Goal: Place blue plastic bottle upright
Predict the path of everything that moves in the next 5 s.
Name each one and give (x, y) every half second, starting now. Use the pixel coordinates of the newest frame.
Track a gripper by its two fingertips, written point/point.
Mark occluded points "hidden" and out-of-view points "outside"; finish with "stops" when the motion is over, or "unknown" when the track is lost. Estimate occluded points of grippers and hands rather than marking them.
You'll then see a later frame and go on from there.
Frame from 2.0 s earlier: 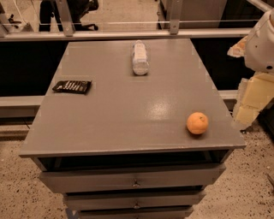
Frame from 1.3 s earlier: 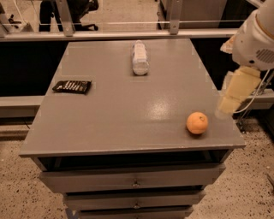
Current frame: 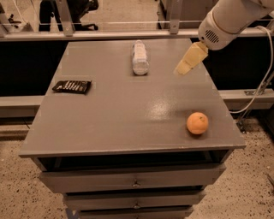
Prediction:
clear plastic bottle with blue label: (140, 58) (140, 58) (140, 58) (140, 58) (140, 58) (140, 58) (140, 58) (140, 58) (140, 58) (143, 57) (148, 51)
robot gripper with yellow fingers: (176, 73)/(196, 49) (157, 61)/(182, 43) (138, 50)/(167, 36) (126, 43)/(161, 34) (119, 45)/(163, 38) (118, 49)/(162, 40) (118, 53)/(162, 42) (118, 54)/(160, 45) (121, 56)/(158, 47) (130, 56)/(153, 49) (137, 50)/(155, 44)

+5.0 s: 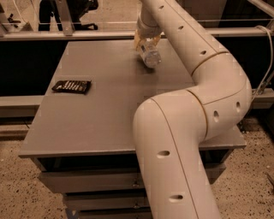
clear plastic bottle with blue label: (148, 51) (164, 43) (179, 41) (188, 35) (188, 29) (185, 28) (184, 27) (184, 28) (184, 36) (183, 44) (183, 49)
robot gripper with yellow fingers: (137, 50)/(155, 44) (152, 40)/(170, 34) (165, 36)/(180, 29) (176, 30)/(190, 25) (176, 24)/(189, 19) (172, 24)/(186, 18) (173, 22)/(186, 17) (176, 24)/(189, 17) (177, 34)/(191, 27) (178, 44)/(192, 36) (179, 50)/(192, 41)

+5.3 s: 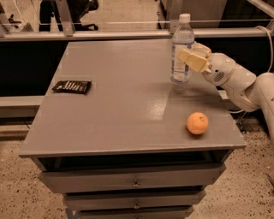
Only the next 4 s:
clear plastic bottle with blue label: (182, 52) (184, 52) (189, 53) (193, 57) (193, 62) (192, 67) (192, 70) (193, 72) (193, 73)
robot gripper with yellow fingers: (179, 54)/(192, 45) (180, 55)/(194, 46) (186, 57)/(200, 47) (191, 60)/(205, 49) (192, 65)/(205, 53) (192, 71)/(205, 58) (198, 77)/(205, 56) (206, 84)/(205, 52) (214, 91)/(206, 47)

